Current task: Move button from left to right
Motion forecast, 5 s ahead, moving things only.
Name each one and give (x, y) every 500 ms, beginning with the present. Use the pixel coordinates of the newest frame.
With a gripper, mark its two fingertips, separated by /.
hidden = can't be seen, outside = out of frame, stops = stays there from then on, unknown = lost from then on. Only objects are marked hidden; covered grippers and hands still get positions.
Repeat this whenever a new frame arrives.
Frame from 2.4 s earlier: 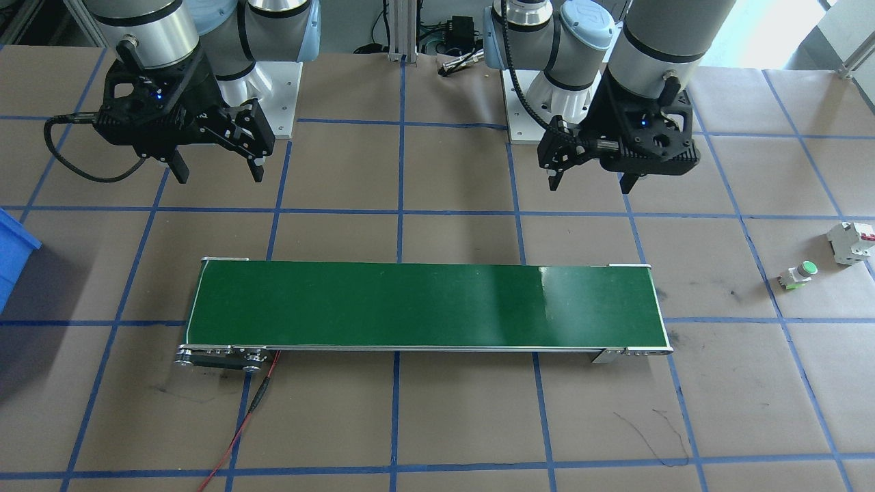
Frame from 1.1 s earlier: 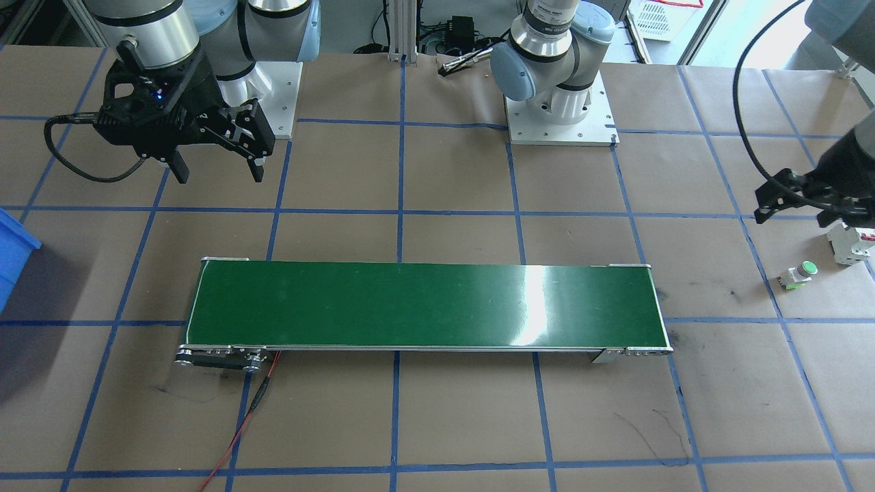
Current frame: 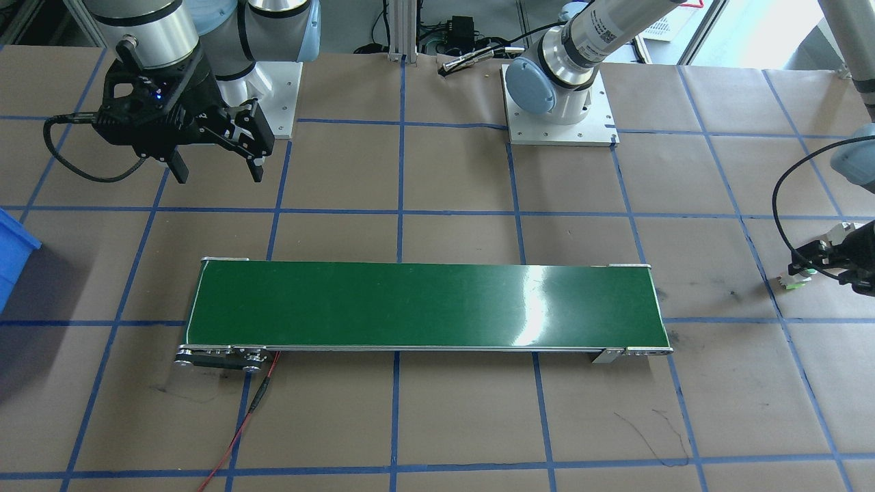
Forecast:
green push button with white base: (798, 275) (798, 275) (798, 275) (798, 275) (791, 271) (767, 259) (740, 252) (686, 283) (650, 302) (643, 306) (637, 308)
right gripper: (790, 276)/(844, 283) (786, 280)/(835, 285) (784, 281)/(828, 285) (786, 280)/(822, 283) (779, 275)/(810, 277) (752, 262)/(785, 264) (722, 254)/(758, 257) (671, 282)/(704, 288) (636, 301)/(669, 308) (628, 305)/(661, 313) (622, 306)/(656, 314)

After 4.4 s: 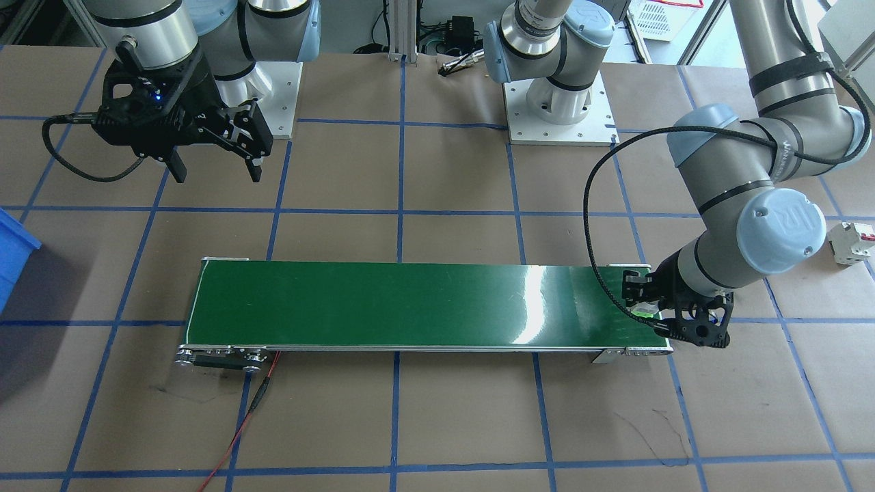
green push button with white base: (644, 306) (638, 308) (619, 309) (589, 308) (561, 307) (535, 306) (507, 306) (478, 306) (448, 306) (416, 305) (384, 305)
left gripper: (180, 182)/(256, 180) (180, 180)/(255, 179) (177, 179)/(253, 180) (174, 180)/(250, 181) (167, 209)/(241, 209) (157, 258)/(228, 256) (168, 287)/(237, 283) (193, 303)/(261, 298) (212, 311)/(278, 306) (222, 308)/(286, 306) (238, 304)/(301, 306)
right gripper: (629, 305)/(662, 313) (623, 306)/(657, 314) (605, 290)/(647, 298) (575, 260)/(634, 266) (557, 235)/(623, 240) (548, 212)/(615, 218) (544, 205)/(613, 211) (544, 208)/(614, 214) stops

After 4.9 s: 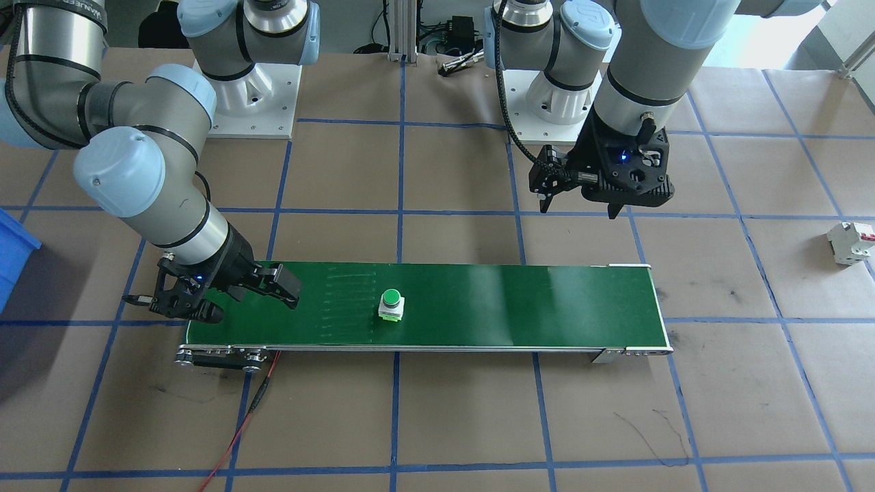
green push button with white base: (391, 305) (358, 305) (327, 306) (295, 306) (222, 306) (120, 305) hidden hidden hidden hidden hidden
left gripper: (230, 305)/(293, 306) (268, 301)/(331, 304) (281, 309)/(337, 313) (275, 312)/(315, 312) (206, 311)/(240, 308) (104, 309)/(140, 308) outside outside outside outside outside

